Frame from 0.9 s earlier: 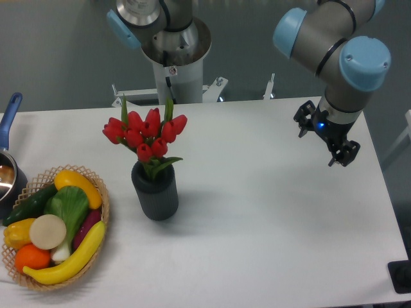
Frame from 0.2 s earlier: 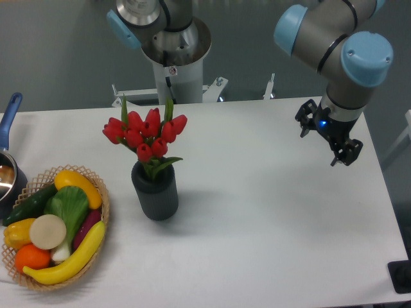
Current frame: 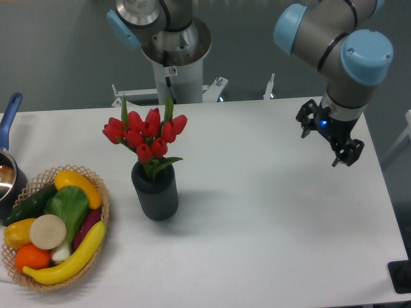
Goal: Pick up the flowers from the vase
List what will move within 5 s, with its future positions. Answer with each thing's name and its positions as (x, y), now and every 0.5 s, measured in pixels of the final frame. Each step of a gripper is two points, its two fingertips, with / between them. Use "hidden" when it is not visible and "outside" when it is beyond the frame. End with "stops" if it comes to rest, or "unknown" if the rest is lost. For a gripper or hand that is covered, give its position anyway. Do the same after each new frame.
red tulip bouquet: (146, 138) (146, 138) (146, 138) (146, 138) (146, 138) (140, 140) (136, 141) (132, 142) (129, 142) (129, 142) (134, 141)
dark grey cylindrical vase: (155, 191) (155, 191) (155, 191) (155, 191) (155, 191) (155, 191) (154, 190) (152, 189) (151, 188) (150, 186) (147, 182)
gripper: (335, 162)/(306, 137) (321, 163)/(293, 138) (268, 177)/(243, 152) (235, 161)/(210, 137) (202, 166)/(178, 139) (181, 179)/(159, 149) (174, 182)/(153, 152) (161, 176)/(140, 146) (156, 171)/(136, 141) (143, 165)/(135, 151) (146, 158)/(142, 152)

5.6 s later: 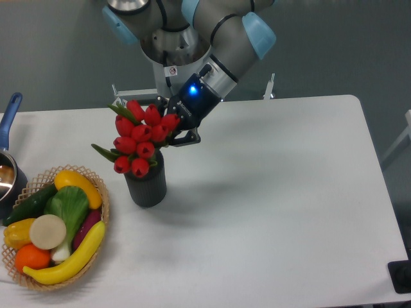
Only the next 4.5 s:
red tulip bouquet: (139, 141) (142, 133) (141, 124) (135, 110) (136, 100) (150, 92) (176, 92) (228, 105) (261, 127) (280, 161)
dark grey cylindrical vase: (145, 178) (143, 179) (142, 179) (141, 177) (138, 175) stops
gripper: (154, 152)/(149, 146) (158, 145)/(152, 139) (154, 136)/(148, 130) (145, 124)/(138, 118) (145, 116)/(138, 109) (162, 109)/(153, 103) (185, 109)/(176, 103) (241, 115)/(232, 111) (274, 135)/(265, 131) (288, 158)/(280, 155)

